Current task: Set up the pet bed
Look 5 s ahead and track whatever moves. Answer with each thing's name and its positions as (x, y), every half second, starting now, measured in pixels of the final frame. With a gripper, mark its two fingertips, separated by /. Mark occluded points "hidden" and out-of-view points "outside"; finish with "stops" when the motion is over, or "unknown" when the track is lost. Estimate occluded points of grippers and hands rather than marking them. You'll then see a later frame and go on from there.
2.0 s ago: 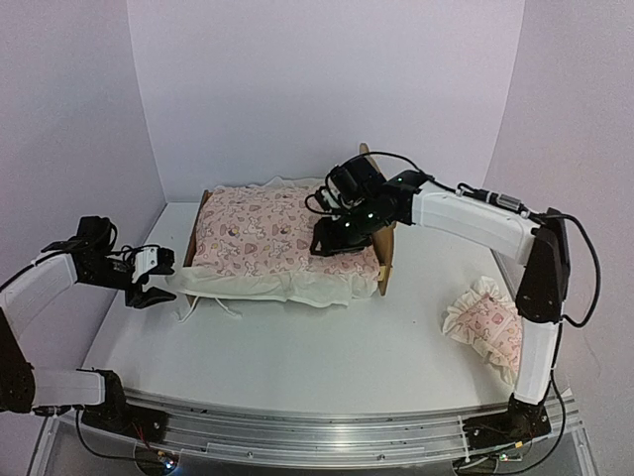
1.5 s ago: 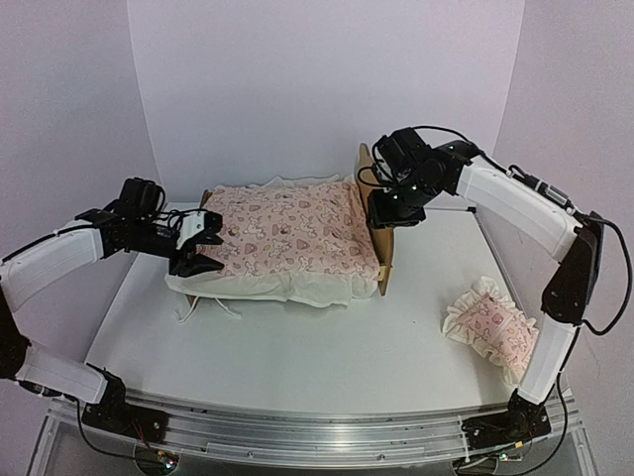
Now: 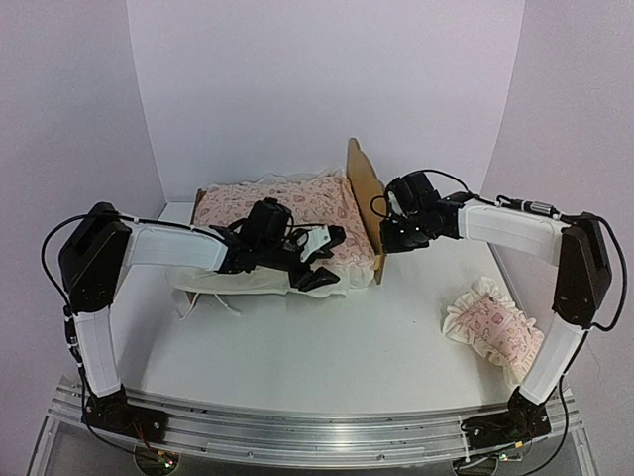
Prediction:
wooden pet bed frame: (289, 236) (289, 236) (290, 236) (289, 237) (279, 248) (269, 258) (266, 262) stops
pink patterned mattress with white ruffle and ties: (277, 236) (277, 236) (277, 236) (276, 238) (267, 249) (257, 260) (254, 265) (254, 265) (252, 261) (247, 256) (243, 254)
robot's left gripper: (330, 257)/(337, 280) (305, 257)/(312, 281) (299, 259)/(305, 286) (296, 253)/(303, 282) (292, 254)/(300, 282) (288, 269)/(295, 298) (306, 286)/(309, 317) (314, 290)/(315, 301) (309, 280)/(309, 280) (287, 238)/(287, 238) (277, 225)/(277, 225)
robot's right gripper: (387, 243)/(387, 243) (381, 285)/(382, 285) (381, 240)/(404, 239) (387, 234)/(389, 234) (386, 245)/(389, 244) (366, 274)/(373, 273) (366, 302)/(388, 300) (367, 327)/(387, 323) (349, 326)/(368, 319) (337, 313)/(353, 305) (327, 287)/(336, 283)

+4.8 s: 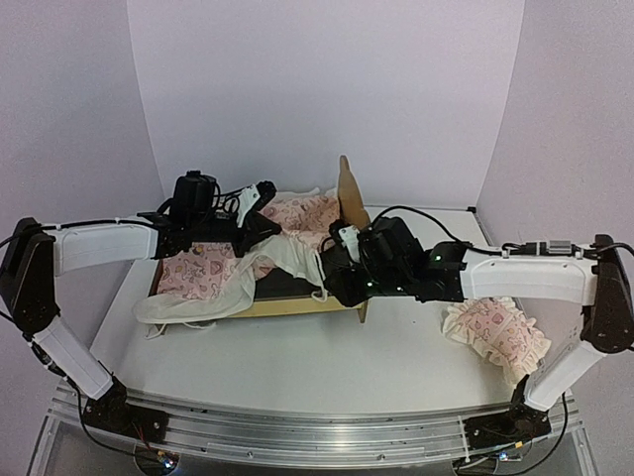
wooden pet bed frame: (266, 262) (266, 262) (266, 262) (266, 262) (266, 262) (266, 262) (266, 262) (266, 262) (267, 270) (266, 282) (266, 286)
pink patterned mattress with white ruffle and ties: (244, 254) (243, 253) (243, 253) (243, 253) (243, 254) (243, 256) (243, 255) (243, 256) (243, 263) (242, 275) (241, 279)
robot's left gripper: (280, 230)/(280, 230) (273, 219)/(273, 219) (273, 216)/(273, 216) (272, 217)/(272, 217) (269, 222)/(269, 222) (266, 243)/(266, 243) (262, 234)/(262, 234) (260, 238)/(260, 238) (263, 252)/(263, 252) (260, 272)/(260, 272) (257, 294)/(257, 294)
robot's right gripper: (326, 285)/(338, 280) (321, 282)/(331, 278) (320, 284)/(320, 284) (284, 290)/(285, 290) (297, 313)/(310, 305) (318, 283)/(333, 275) (311, 283)/(322, 277) (302, 295)/(313, 289) (311, 310)/(311, 310) (305, 333)/(306, 332) (290, 337)/(291, 335)

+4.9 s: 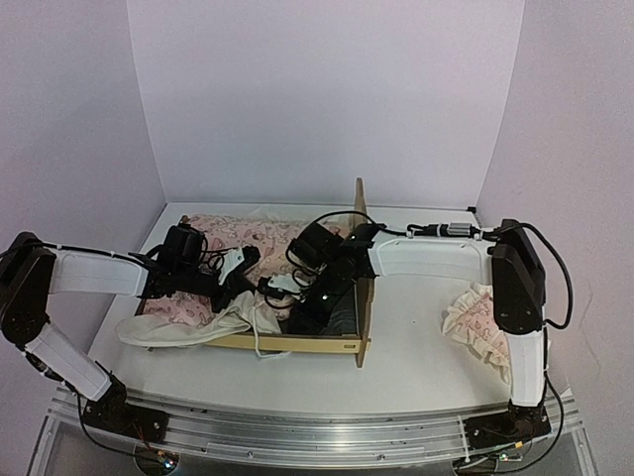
wooden pet bed frame: (266, 286) (267, 288) (267, 288) (267, 288) (267, 288) (269, 289) (271, 291) (278, 290) (280, 288) (289, 276) (295, 264)
pink patterned mattress with white ruffle and ties: (241, 279) (241, 281) (241, 281) (245, 281) (248, 282) (252, 284) (257, 287) (265, 288) (267, 285) (273, 272) (280, 262)
robot's left gripper: (257, 292)/(257, 292) (258, 299)/(258, 299) (261, 302)/(261, 302) (278, 303)/(278, 303) (287, 304)/(287, 304) (270, 284)/(268, 308) (230, 308)/(225, 333) (220, 313)/(212, 339) (198, 301)/(196, 324) (206, 292)/(205, 314) (220, 261)/(218, 287)
robot's right gripper: (291, 336)/(292, 334) (302, 340)/(304, 336) (298, 313)/(303, 305) (302, 290)/(324, 278) (295, 328)/(321, 320) (306, 335)/(306, 335) (354, 338)/(354, 338) (361, 327)/(380, 319) (348, 332)/(365, 322) (358, 305)/(374, 297) (361, 281)/(378, 275)

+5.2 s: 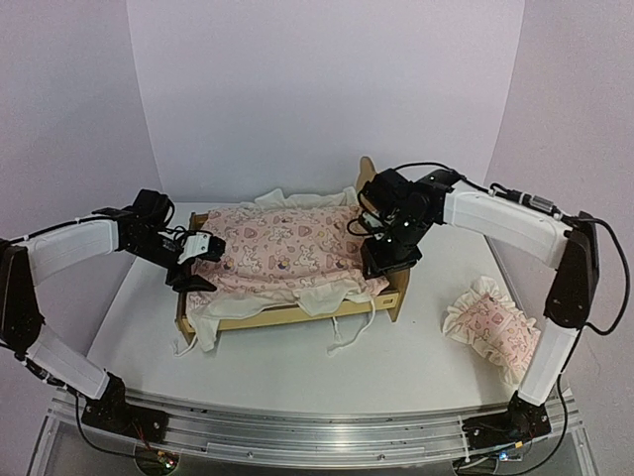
robot's left gripper: (218, 261)/(215, 288) (222, 284)/(218, 314) (239, 298)/(235, 320) (234, 311)/(234, 311) (226, 288)/(226, 288) (224, 289)/(222, 305) (226, 288)/(223, 308) (227, 289)/(223, 310) (233, 287)/(229, 308) (294, 332)/(285, 353) (333, 335)/(330, 361)
robot's right gripper: (365, 277)/(384, 272) (328, 303)/(349, 297) (324, 300)/(341, 298) (343, 297)/(343, 297) (350, 286)/(350, 286) (334, 315)/(349, 313) (335, 352)/(350, 343) (333, 339)/(349, 331) (343, 349)/(343, 349) (345, 352)/(345, 352) (356, 359)/(356, 359)

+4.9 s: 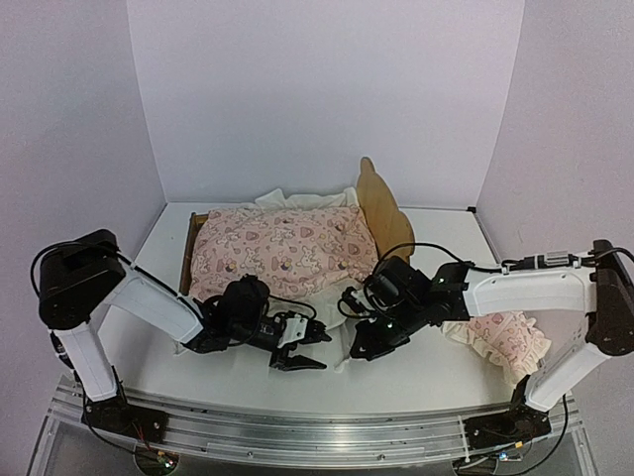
robot's left gripper: (329, 340)/(325, 366) (343, 347)/(339, 371) (342, 350)/(341, 371) (341, 353)/(341, 353) (338, 338)/(338, 338) (341, 312)/(341, 312) (338, 309)/(338, 309) (337, 304)/(337, 304) (340, 300)/(340, 300) (350, 296)/(350, 296) (356, 305)/(356, 305)
robot's right gripper: (353, 355)/(353, 355) (366, 361)/(366, 361) (366, 367)/(366, 367) (381, 350)/(381, 350) (384, 352)/(384, 352) (368, 348)/(379, 345) (353, 315)/(362, 313) (356, 310)/(364, 308) (357, 308)/(357, 308) (349, 312)/(349, 312) (346, 316)/(350, 314)

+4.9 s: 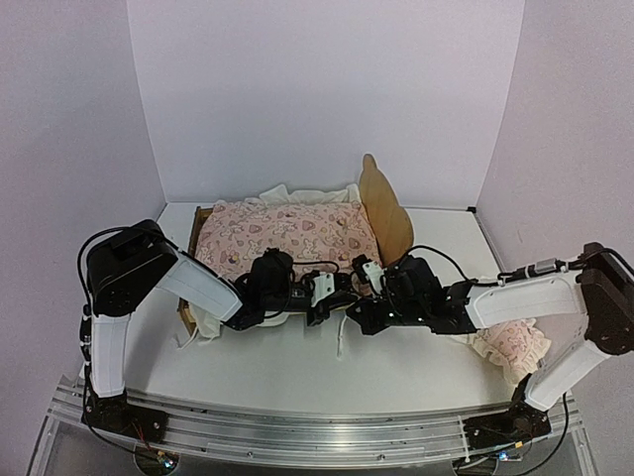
robot's left gripper: (355, 302)/(355, 302) (357, 312)/(357, 312) (358, 311)/(358, 311) (358, 308)/(358, 308) (357, 303)/(357, 303) (356, 292)/(356, 292) (355, 291)/(355, 291) (354, 291)/(354, 291) (351, 290)/(355, 299) (346, 294)/(349, 304) (330, 325)/(341, 335)
robot's right gripper: (348, 313)/(349, 312) (352, 325)/(365, 320) (378, 312)/(382, 311) (363, 311)/(369, 308) (360, 307)/(370, 300) (351, 302)/(358, 295) (350, 298)/(359, 292) (355, 293)/(356, 293) (359, 297)/(359, 297) stops

